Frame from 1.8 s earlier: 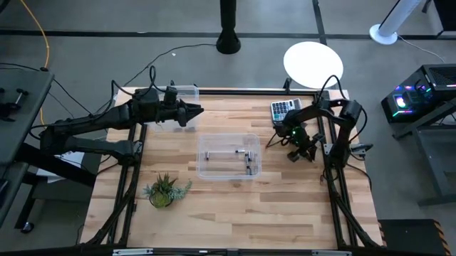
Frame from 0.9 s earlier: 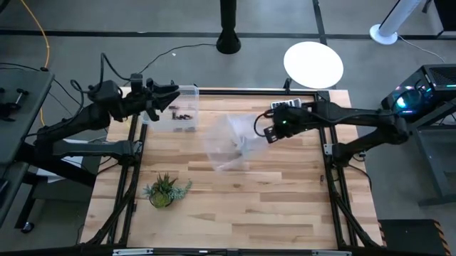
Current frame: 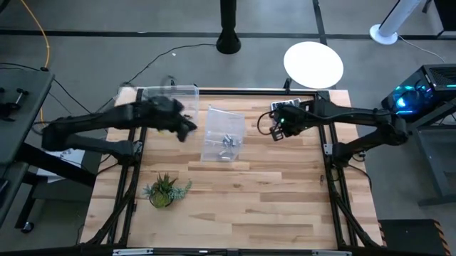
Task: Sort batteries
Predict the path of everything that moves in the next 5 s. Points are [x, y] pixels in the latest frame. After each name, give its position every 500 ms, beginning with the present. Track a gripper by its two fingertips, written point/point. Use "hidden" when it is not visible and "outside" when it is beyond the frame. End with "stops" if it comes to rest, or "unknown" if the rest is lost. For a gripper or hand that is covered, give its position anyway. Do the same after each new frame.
clear plastic box: [224, 135] [229, 133] [244, 139] [264, 142] stops
silver battery: [225, 142] [227, 142] [232, 145] [243, 145] [243, 145] [239, 142] stops
silver battery: [223, 152] [226, 153] [233, 149] [255, 150] [248, 149] stops
thick silver battery: [230, 140] [232, 142] [232, 143] [253, 142] stops
gray battery: [231, 151] [233, 152] [240, 149] [273, 154] [279, 156] stops
slim silver battery: [229, 146] [230, 146] [237, 143] [257, 139] [272, 144] stops
robot's left gripper: [193, 122]/[195, 125] [222, 121]/[222, 121] [257, 136]/[257, 136] [237, 122]/[237, 122] [217, 100]/[217, 100] [201, 108]/[201, 108] [201, 108]/[201, 108] [201, 108]/[201, 108] [201, 108]/[201, 108] [203, 109]/[203, 109] [188, 98]/[188, 98]
robot's right gripper: [283, 132]/[283, 132] [293, 126]/[293, 126] [297, 126]/[297, 126] [291, 124]/[291, 124] [281, 138]/[286, 135] [307, 164]/[315, 161] [314, 177]/[322, 177] [319, 174]/[327, 176] [317, 177]/[325, 179] [314, 180]/[315, 180] [307, 170]/[307, 170]

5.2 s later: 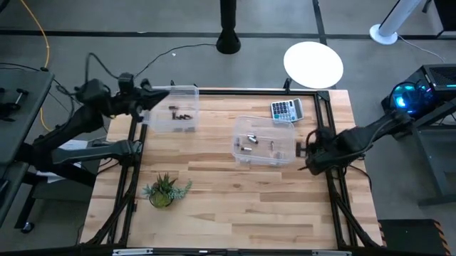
robot's left gripper: [172, 92]/[172, 92] [170, 102]/[170, 102] [162, 95]/[162, 95] [164, 100]/[164, 100] [185, 113]/[185, 113] [189, 138]/[189, 138] [184, 136]/[184, 136] [184, 133]/[184, 133] [184, 133]/[184, 133] [184, 132]/[184, 132] [181, 135]/[181, 135]
robot's right gripper: [309, 153]/[309, 153] [238, 119]/[239, 119] [182, 101]/[182, 101] [178, 94]/[181, 93] [223, 82]/[229, 77] [270, 99]/[278, 94] [289, 126]/[296, 123] [295, 135]/[295, 134] [285, 132]/[285, 132] [300, 129]/[300, 129] [290, 134]/[290, 134]

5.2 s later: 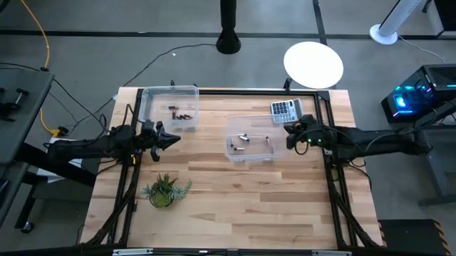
clear plastic box: [254, 138] [254, 138] [250, 138] [246, 137] [242, 137] stops
silver battery: [231, 143] [229, 143] [225, 142] [222, 142] stops
silver battery: [239, 149] [238, 149] [235, 148] [231, 148] stops
thick silver battery: [244, 138] [243, 138] [240, 138] [237, 137] stops
gray battery: [271, 149] [271, 149] [267, 149] [262, 150] stops
robot's right gripper: [284, 127]/[284, 127] [289, 124]/[289, 124] [287, 138]/[287, 138] [274, 145]/[274, 145] [276, 143]/[276, 143] [277, 141]/[277, 141] [276, 147]/[276, 147] [282, 146]/[282, 146] [291, 127]/[291, 127] stops

